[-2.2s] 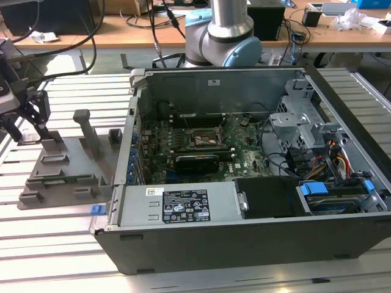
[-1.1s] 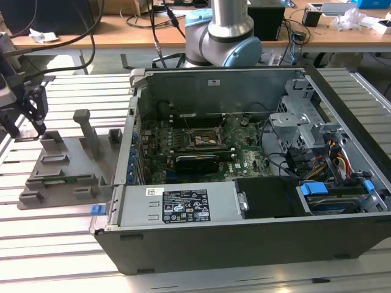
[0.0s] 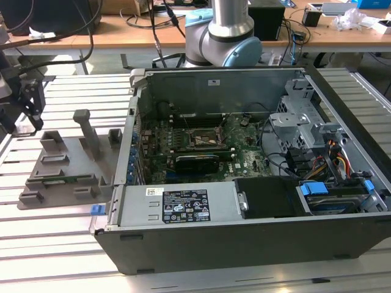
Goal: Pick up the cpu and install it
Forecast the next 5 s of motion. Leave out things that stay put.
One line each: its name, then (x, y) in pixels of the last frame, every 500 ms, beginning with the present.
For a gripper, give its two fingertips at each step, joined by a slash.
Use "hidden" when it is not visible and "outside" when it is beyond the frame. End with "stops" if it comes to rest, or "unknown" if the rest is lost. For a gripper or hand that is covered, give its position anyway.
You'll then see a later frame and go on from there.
silver square CPU: (24, 129) (22, 127) (21, 125) (20, 122) (18, 120) (17, 117) (14, 113) (11, 109) (9, 105) (5, 99) (3, 95)
gripper: (40, 127)/(17, 129) (39, 125)/(16, 127) (38, 123)/(14, 125) (36, 120)/(12, 122) (35, 118)/(11, 120) (33, 115)/(9, 118) (32, 112)/(7, 115) (29, 108)/(4, 110) (26, 103)/(0, 106) (23, 98)/outside (20, 93)/outside

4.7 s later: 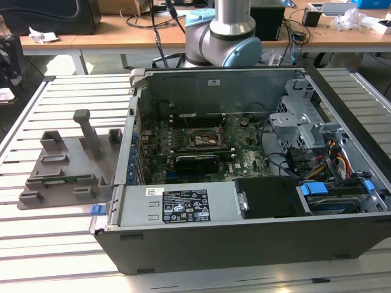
silver square CPU: (4, 96) (3, 95) (4, 94) (7, 94) (11, 94) (15, 94) (20, 93) (24, 93) (30, 93) (37, 93) (46, 92)
gripper: (20, 94)/outside (20, 93)/outside (20, 92)/outside (25, 92)/outside (30, 92)/(4, 95) (36, 92)/(9, 95) (38, 92)/(12, 95) (44, 92)/(17, 94) (48, 92)/(22, 94) (55, 92)/(28, 94) (62, 92)/(36, 94)

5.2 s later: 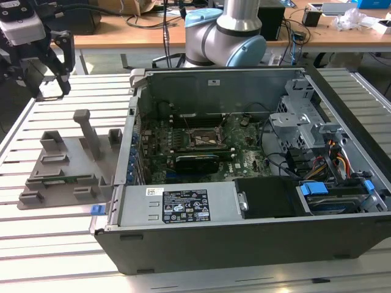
silver square CPU: (50, 92) (56, 92) (63, 92) (71, 92) (79, 91) (87, 91) (95, 90) (104, 90) (110, 90) (119, 90) (129, 89)
gripper: (66, 92)/(40, 94) (75, 92)/(49, 94) (81, 91)/(55, 94) (89, 91)/(63, 94) (97, 91)/(72, 93) (105, 91)/(79, 93) (112, 91)/(87, 93) (122, 91)/(97, 93) (128, 90)/(103, 93) (136, 90)/(111, 92) (146, 90)/(121, 92)

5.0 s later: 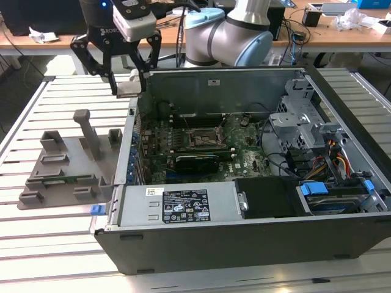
silver square CPU: (129, 89) (134, 89) (141, 89) (149, 89) (157, 89) (165, 89) (172, 88) (178, 88) (185, 88) (190, 89) (193, 89)
gripper: (146, 90)/(121, 92) (150, 91)/(126, 93) (159, 91)/(135, 93) (165, 91)/(141, 93) (174, 91)/(150, 93) (182, 91)/(159, 93) (187, 91)/(164, 93) (193, 91)/(170, 93) (199, 91)/(176, 93) (205, 91)/(182, 93) (208, 92)/(185, 94)

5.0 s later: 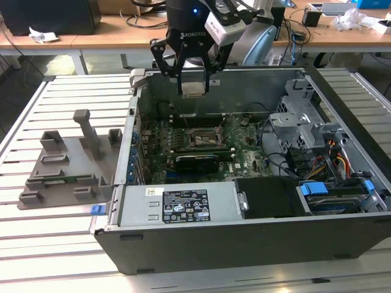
silver square CPU: (193, 89) (196, 90) (199, 91) (203, 94) (206, 97) (207, 97) (208, 97) (208, 98) (209, 99) stops
gripper: (208, 92)/(185, 94) (211, 92)/(188, 94) (215, 93)/(193, 95) (218, 97)/(196, 99) (220, 99)/(198, 101) (220, 99)/(199, 100) (221, 99)/(200, 101) (221, 100)/(200, 101) (221, 101)/(201, 103) (222, 102)/(201, 104) (222, 104)/(202, 106)

